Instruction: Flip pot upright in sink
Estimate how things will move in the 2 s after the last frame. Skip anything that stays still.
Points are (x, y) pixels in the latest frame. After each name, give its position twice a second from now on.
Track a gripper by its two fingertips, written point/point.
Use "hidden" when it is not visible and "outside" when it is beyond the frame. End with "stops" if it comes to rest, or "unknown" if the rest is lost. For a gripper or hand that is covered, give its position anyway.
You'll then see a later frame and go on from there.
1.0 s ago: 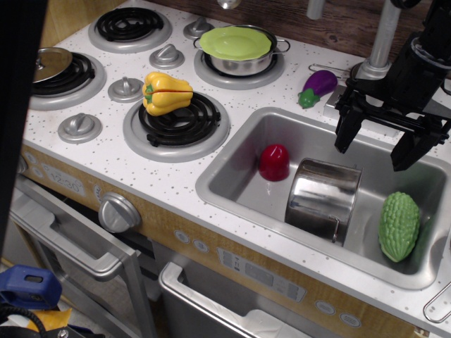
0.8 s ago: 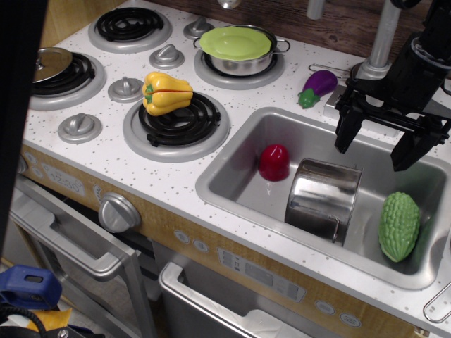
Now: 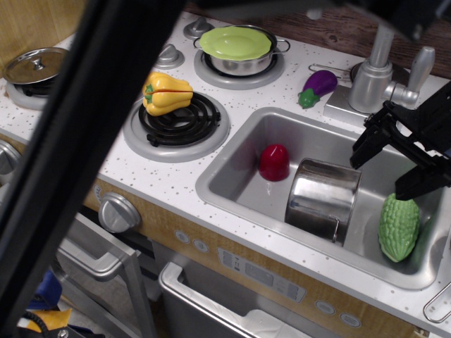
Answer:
steel pot: (323, 201) (323, 201) (323, 201) (327, 200) (337, 198)
black robot gripper: (354, 165)/(399, 197) (340, 166)/(378, 200) (319, 177)/(349, 211) (306, 184)/(329, 198) (295, 186)/(313, 189)

